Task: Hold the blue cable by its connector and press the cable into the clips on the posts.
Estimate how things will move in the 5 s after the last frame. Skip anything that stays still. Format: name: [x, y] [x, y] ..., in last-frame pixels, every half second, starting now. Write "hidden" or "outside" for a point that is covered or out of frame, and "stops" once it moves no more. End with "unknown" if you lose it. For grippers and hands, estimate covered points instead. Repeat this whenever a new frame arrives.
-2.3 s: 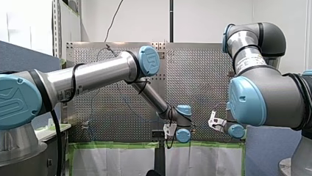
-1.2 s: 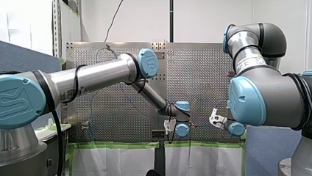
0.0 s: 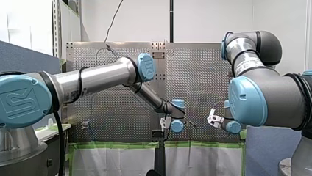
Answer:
blue cable: [133, 101] [134, 101] [134, 101] [133, 101] [132, 102] [130, 104] [129, 106] [128, 108] stops
robot's left gripper: [180, 118] [179, 120] [178, 119] [177, 119] [175, 123] [178, 125] [185, 121] [192, 129] [192, 131] [194, 127] [194, 125]

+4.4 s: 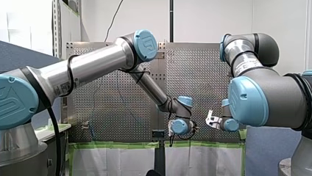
robot's left gripper: [194, 126] [194, 125] [193, 129] [194, 128] [193, 127] [193, 127] [192, 127] [189, 127] [185, 121] [181, 117] [176, 121]
robot's right gripper: [214, 124] [214, 124] [214, 124] [214, 124] [214, 125] [214, 125] [214, 125] [216, 128] [216, 133] [216, 137] [215, 142]

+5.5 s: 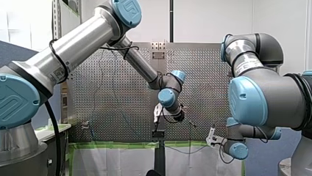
robot's left gripper: [181, 118] [182, 119] [183, 121] [181, 118] [182, 125] [176, 124] [169, 130] [169, 128] [173, 128] [172, 133] [172, 142]
robot's right gripper: [216, 142] [216, 138] [214, 138] [212, 138] [211, 138] stops

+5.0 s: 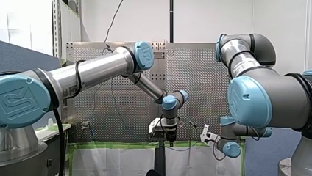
blue cable: [119, 114] [119, 114] [119, 114] [122, 116] [127, 118] [127, 118] [126, 117] [125, 117] [124, 116] stops
robot's left gripper: [172, 142] [171, 148] [167, 153] [167, 161] [161, 173] [161, 173] [163, 172] [165, 167] [166, 156] [168, 147] [169, 141]

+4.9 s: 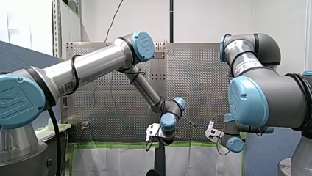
blue cable: [124, 114] [126, 112] [128, 110] [130, 108] [133, 107] stops
robot's left gripper: [169, 140] [174, 140] [180, 131] [183, 130] [186, 121] [182, 125] [182, 131] [182, 130] [181, 130] [181, 130] [181, 128]
robot's right gripper: [214, 135] [216, 132] [219, 131] [222, 129] [223, 127] [223, 127] [226, 127] [226, 125] [226, 125] [226, 122] [227, 122]

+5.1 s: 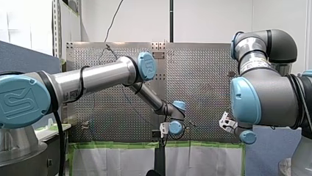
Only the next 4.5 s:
blue cable: [135, 107] [135, 107] [135, 107] [135, 107] [136, 106] [136, 106] [133, 107] [130, 108] stops
robot's left gripper: [181, 127] [180, 130] [178, 131] [177, 128] [175, 124] [176, 122] [178, 124] [182, 128] [187, 121] [190, 126]
robot's right gripper: [227, 122] [225, 123] [225, 123] [226, 122] [225, 120] [224, 118] [222, 118] [220, 119] [220, 121] [220, 122]

